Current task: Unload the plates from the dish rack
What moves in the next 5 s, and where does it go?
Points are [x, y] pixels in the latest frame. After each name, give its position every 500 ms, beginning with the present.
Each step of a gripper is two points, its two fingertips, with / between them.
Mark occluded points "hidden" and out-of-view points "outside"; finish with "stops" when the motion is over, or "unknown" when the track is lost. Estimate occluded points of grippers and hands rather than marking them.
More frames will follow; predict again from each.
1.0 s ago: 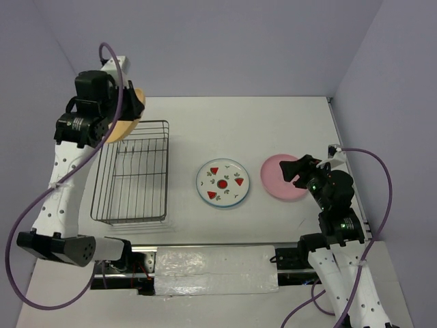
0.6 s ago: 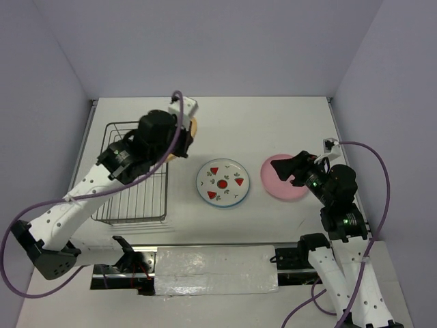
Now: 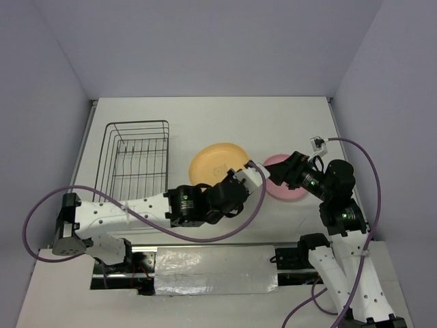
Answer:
yellow plate: [219, 169] [231, 179] [236, 176] [241, 174] [277, 155] [285, 163] [287, 170] [285, 175] stops
robot's left gripper: [242, 183]/[243, 183] [254, 196]/[254, 197] [261, 202]/[262, 202] [244, 188]/[261, 209] [194, 172]/[215, 187] [184, 172]/[208, 183] [183, 172]/[207, 182] [182, 171]/[205, 181] [182, 172]/[206, 182] [183, 172]/[207, 183] [164, 151]/[189, 161]
robot's right gripper: [261, 168]/[272, 170] [259, 171]/[270, 175] [253, 177]/[260, 179] [260, 170]/[261, 171] [295, 156]/[296, 158] [304, 166]/[306, 168] [300, 166]/[309, 175] [304, 169]/[318, 183] [298, 169]/[312, 183] [305, 158]/[323, 174] [308, 150]/[331, 156]

